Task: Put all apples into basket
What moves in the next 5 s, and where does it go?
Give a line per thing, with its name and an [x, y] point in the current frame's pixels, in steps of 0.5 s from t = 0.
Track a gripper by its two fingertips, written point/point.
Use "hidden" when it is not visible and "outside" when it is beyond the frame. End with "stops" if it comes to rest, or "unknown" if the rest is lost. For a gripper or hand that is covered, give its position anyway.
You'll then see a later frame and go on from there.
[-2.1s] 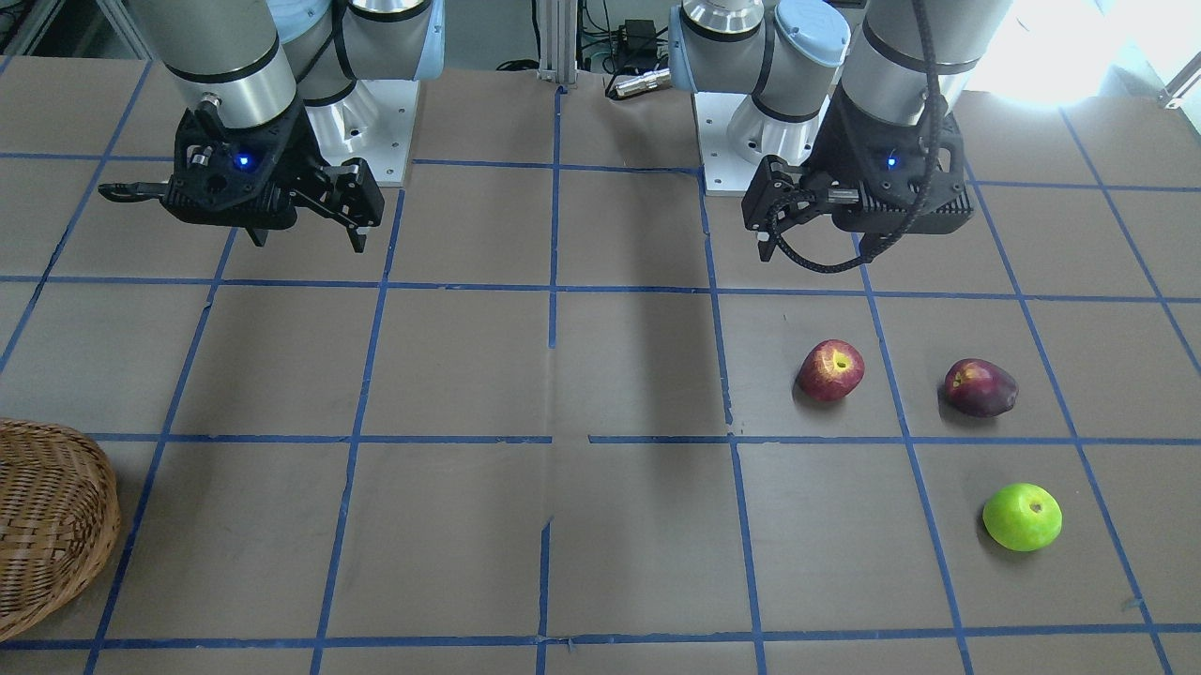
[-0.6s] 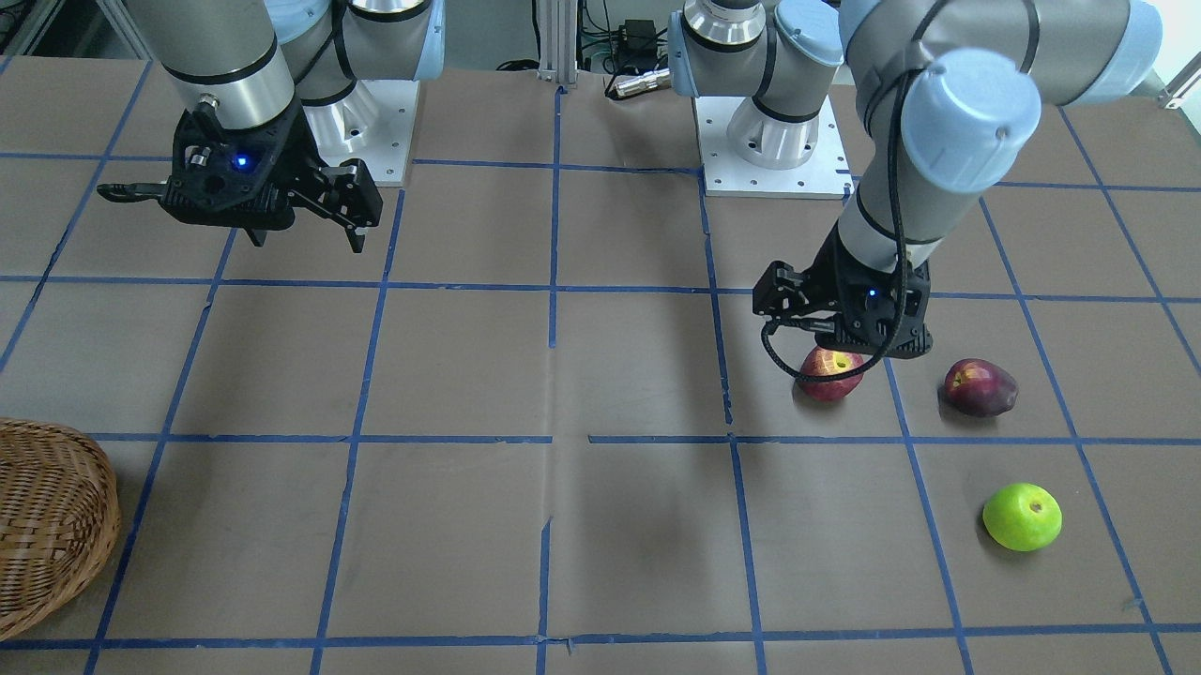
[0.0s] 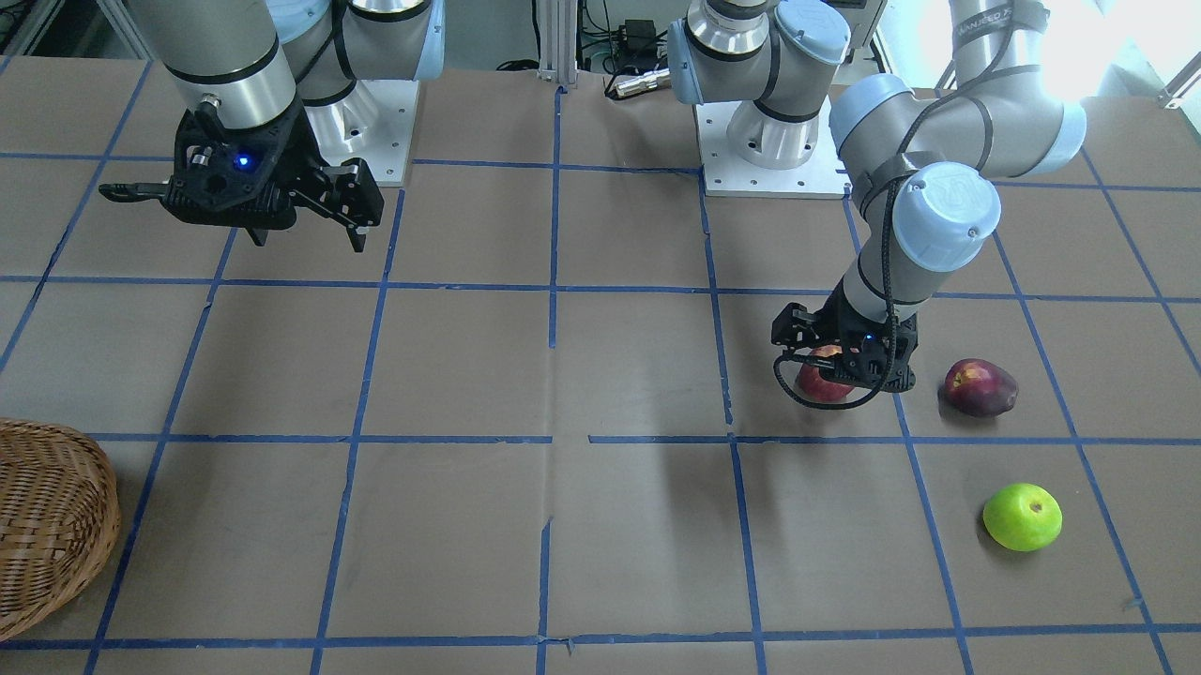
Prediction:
red apple: [831, 371] [831, 371] [831, 371] [773, 367] [662, 359] [553, 351] [521, 365] [521, 371] stops
robot's left gripper: [855, 366]/[786, 355] [867, 374]/[802, 363] [864, 383]/[803, 372] [841, 380]/[790, 372] [744, 352]/[685, 348] [586, 352]/[529, 354] [544, 374]/[489, 375] [578, 386]/[507, 384] [819, 395]/[739, 391] [980, 387]/[907, 369] [1017, 391]/[948, 368]
robot's right gripper: [359, 249]/[268, 243] [359, 249]/[269, 242] [361, 249]/[271, 243] [362, 249]/[272, 243] [359, 250]/[269, 244] [340, 244]/[243, 237] [324, 262]/[218, 254] [346, 335]/[248, 329] [447, 373]/[362, 367] [528, 384]/[457, 379] [554, 381]/[486, 380]

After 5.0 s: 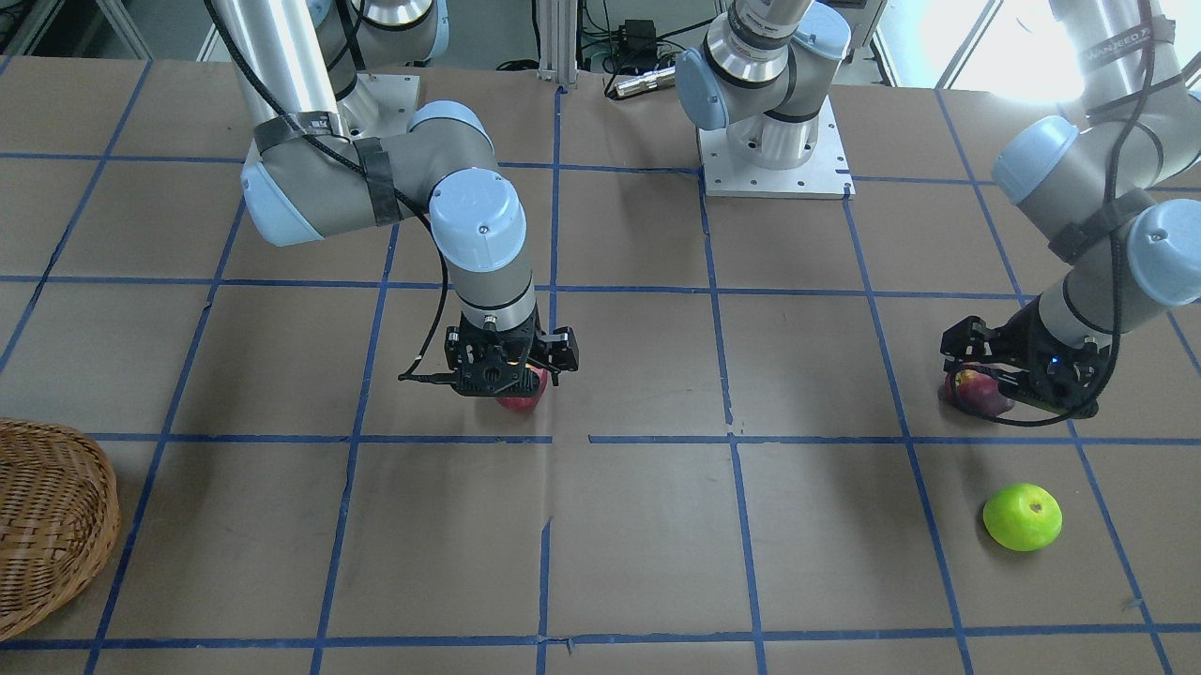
red apple: [520, 377] [520, 377] [520, 377] [368, 408] [178, 446] [49, 472] hidden hidden hidden hidden hidden
robot's left gripper: [1016, 389]/[947, 367] [1021, 404]/[955, 379] [1021, 409]/[959, 383] [1012, 414]/[952, 388] [1020, 410]/[964, 390] [963, 430]/[901, 411] [743, 415]/[680, 403] [571, 386]/[509, 378] [553, 387]/[490, 384] [619, 394]/[550, 396] [836, 448]/[763, 437]
robot's right gripper: [553, 381]/[485, 380] [560, 380]/[494, 379] [556, 382]/[493, 382] [525, 404]/[468, 403] [281, 446]/[211, 445] [38, 487]/outside outside outside outside [187, 412]/[107, 426] [423, 372]/[348, 374]

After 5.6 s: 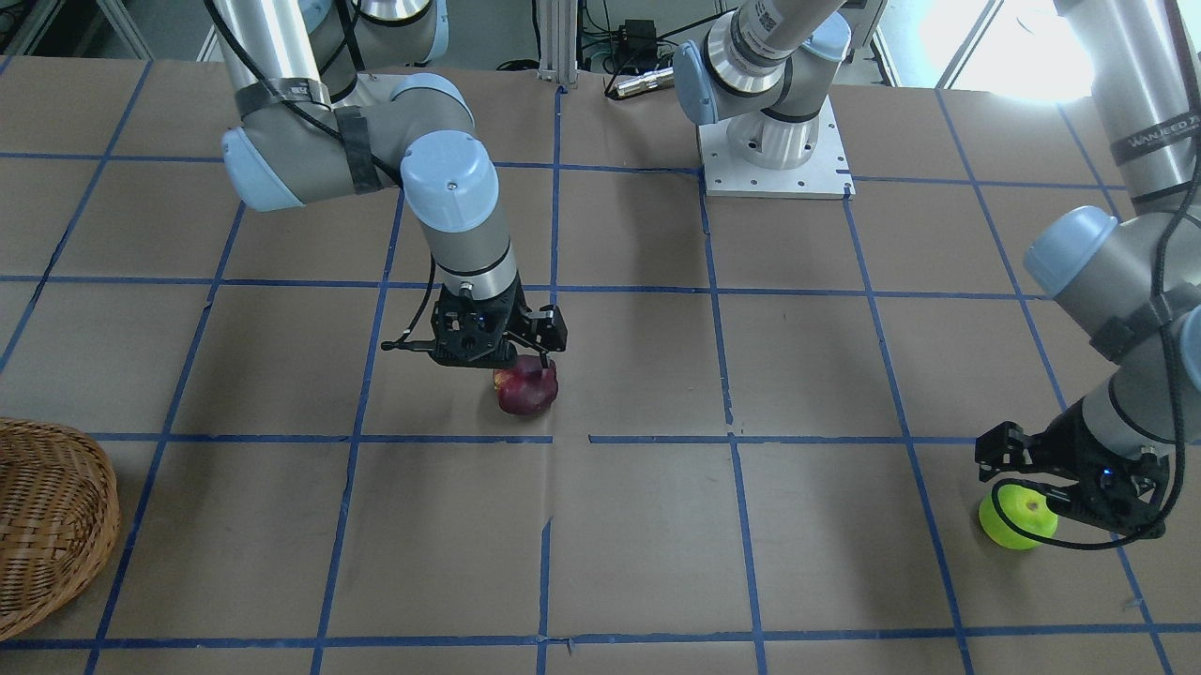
dark purple apple: [525, 386] [525, 386] [525, 386] [473, 400] [373, 426] [221, 468] [15, 528] [13, 534] stops
green apple: [1021, 516] [1019, 519] [1016, 522] [954, 503] [836, 464] [699, 424] [555, 392] [545, 395] [535, 397] stops
robot's left gripper: [1061, 499]/[981, 475] [1067, 516]/[994, 495] [1047, 531]/[980, 510] [1018, 530]/[954, 508] [891, 481]/[832, 464] [723, 425]/[661, 417] [586, 393]/[523, 391] [566, 399]/[501, 396] [628, 418]/[554, 412] [790, 378]/[709, 368] [824, 316]/[737, 304]
robot's right gripper: [540, 364]/[473, 361] [562, 380]/[496, 377] [562, 388]/[497, 386] [560, 388]/[497, 388] [521, 406]/[456, 404] [261, 463]/[176, 463] [30, 527]/outside outside [63, 512]/outside [332, 435]/[245, 456] [515, 385]/[444, 378]

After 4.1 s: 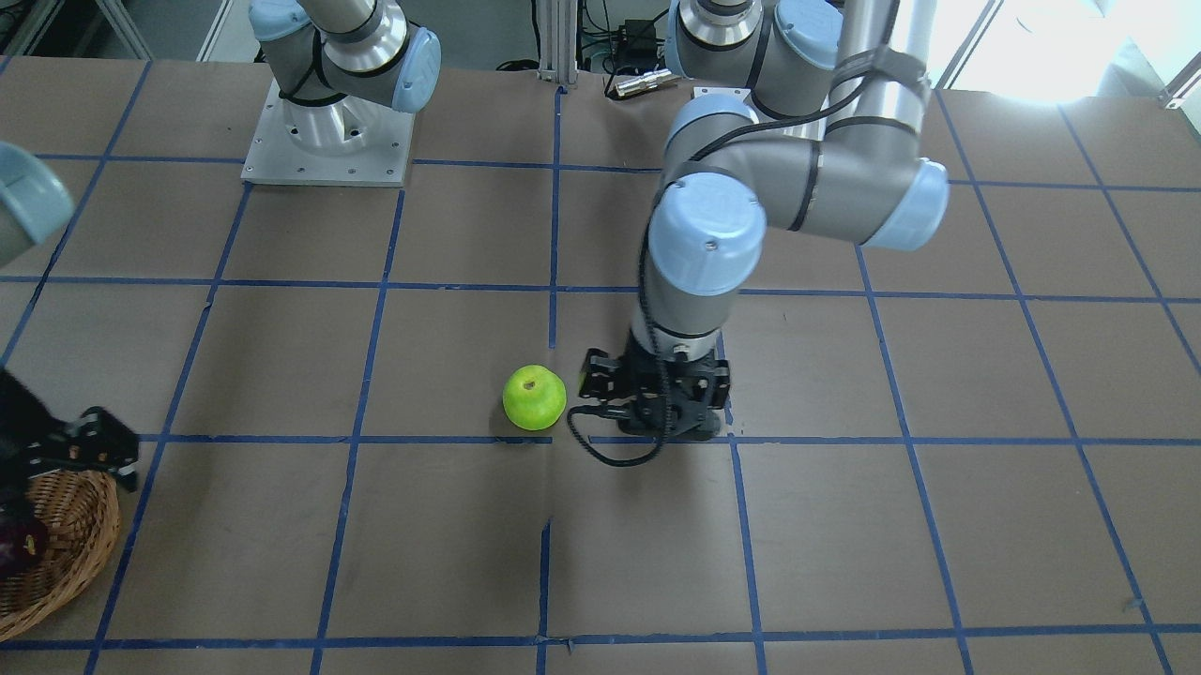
green apple: [533, 398] [533, 398] [533, 398] [533, 398] [529, 399] [515, 407] [408, 442] [247, 484] [142, 506] [38, 527] [40, 524]
robot's left gripper: [674, 415]/[598, 409] [807, 358]/[723, 347] [828, 310]/[740, 299] [841, 273]/[749, 265] [842, 266]/[749, 259] [840, 253]/[746, 246] [846, 252]/[752, 245] [850, 251]/[754, 245] stops
robot's right gripper: [117, 494]/[19, 522] [402, 417]/[320, 429] [534, 384]/[465, 376] [569, 390]/[503, 384] [556, 405]/[491, 398] [555, 419]/[494, 414] [479, 453]/[413, 446] [232, 504]/[152, 505] [71, 524]/outside [48, 536]/outside [48, 531]/outside

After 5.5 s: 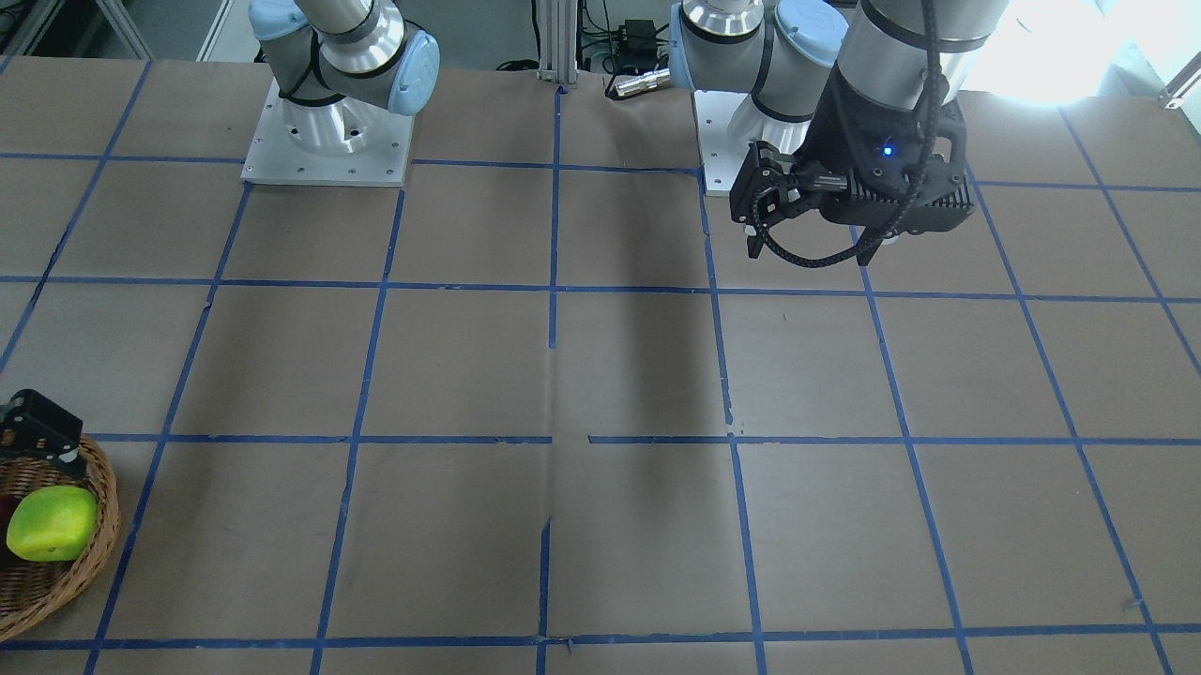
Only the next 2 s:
robot's right gripper: [73, 481]/outside [233, 354]/[132, 365] [349, 213]/[243, 220] [340, 203]/[230, 202] [329, 203]/[219, 201]

